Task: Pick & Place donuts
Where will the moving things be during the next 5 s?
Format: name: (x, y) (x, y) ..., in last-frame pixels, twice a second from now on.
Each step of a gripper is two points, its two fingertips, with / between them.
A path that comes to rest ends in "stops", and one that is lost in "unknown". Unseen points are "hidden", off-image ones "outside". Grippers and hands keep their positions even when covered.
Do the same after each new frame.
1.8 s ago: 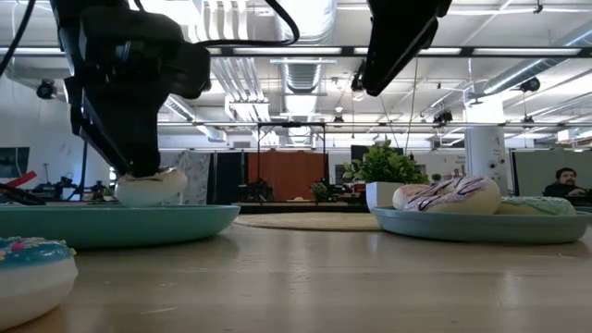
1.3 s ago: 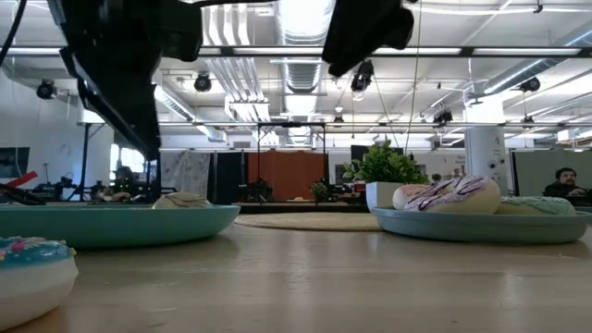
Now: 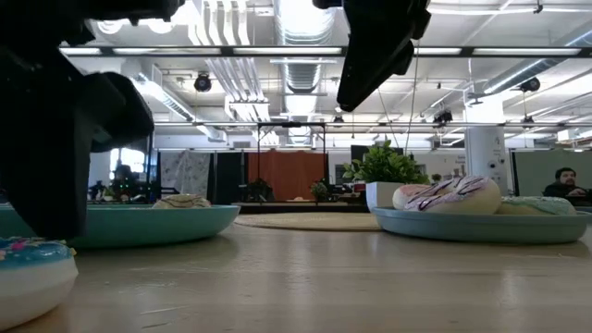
blue frosted donut with sprinkles: (11, 281) (15, 244) (68, 212) (86, 204) (95, 156) (113, 76) hidden hidden (103, 123) (115, 114) (117, 116)
teal plate: (107, 226) (107, 226) (107, 226) (101, 227) (94, 228) stops
robot's left gripper: (47, 222)/outside outside (95, 159)/(95, 159) (70, 223)/(70, 223) (93, 199)/(90, 190) (158, 35)/(155, 9) outside outside (110, 144)/(109, 123) (118, 133)/(120, 110) (115, 142)/(119, 119)
robot's right gripper: (345, 106)/(346, 110) (360, 126)/(361, 129) (366, 134)/(366, 134) (363, 133)/(364, 134) (324, 89)/(325, 92) outside outside outside outside outside/(327, 8) (193, 41)/(195, 53)

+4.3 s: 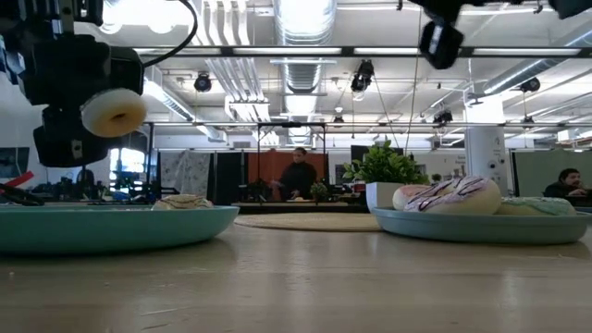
white donut with chocolate drizzle: (182, 208) (182, 208) (182, 208) (182, 208) (187, 216) (189, 219) (196, 219) (214, 220) (221, 221) stops
blue frosted donut with sprinkles: (114, 113) (117, 115) (116, 118) (116, 117) (103, 188) (92, 208) (98, 208) (116, 212) (121, 218) (120, 222) (118, 224)
teal plate: (94, 228) (94, 228) (94, 228) (94, 228) (94, 228) (94, 228) (99, 229) (110, 232) (114, 234) stops
robot's left gripper: (118, 134)/(118, 111) (118, 135)/(122, 112) (116, 140)/(120, 118) (117, 138)/(121, 115) (118, 135)/(122, 112) (102, 148)/(106, 126) (79, 194)/(84, 176) (108, 182)/(112, 162) (113, 189)/(116, 170) (121, 113)/(117, 86) (125, 73)/(122, 48)
robot's right gripper: outside (236, 23)/(237, 34) (153, 36)/(156, 48) (119, 57)/(123, 68) (140, 95)/(144, 104) (152, 79)/(156, 89) (169, 90)/(172, 99) (169, 91)/(173, 100) (179, 102)/(182, 111) outside/(223, 4) (372, 13)/(370, 22)

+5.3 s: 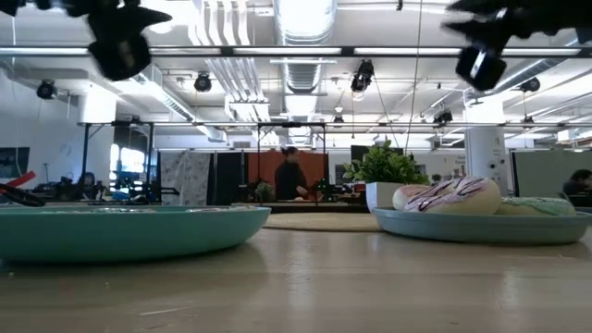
robot's left gripper: (166, 10)/outside outside (147, 26)/(132, 6) (129, 37)/(112, 17) (127, 35)/(110, 15) (118, 56)/(99, 42) (119, 57)/(101, 43) (117, 63)/(99, 49) (118, 68)/(100, 54) stops
robot's right gripper: (444, 16)/(441, 26) outside/(490, 5) (502, 62)/(495, 71) (504, 73)/(496, 81) (504, 76)/(497, 84) (504, 76)/(497, 84) (504, 75)/(497, 84) (504, 75)/(497, 84) (504, 76)/(497, 84) (499, 67)/(491, 73) (497, 59)/(490, 63)

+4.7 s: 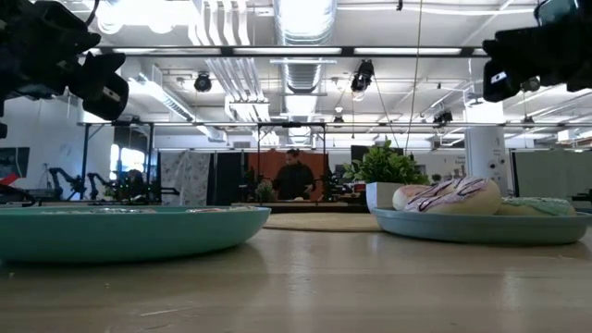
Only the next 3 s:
robot's right gripper: (493, 42)/(485, 47) (497, 61)/(489, 65) (495, 67)/(488, 71) stops

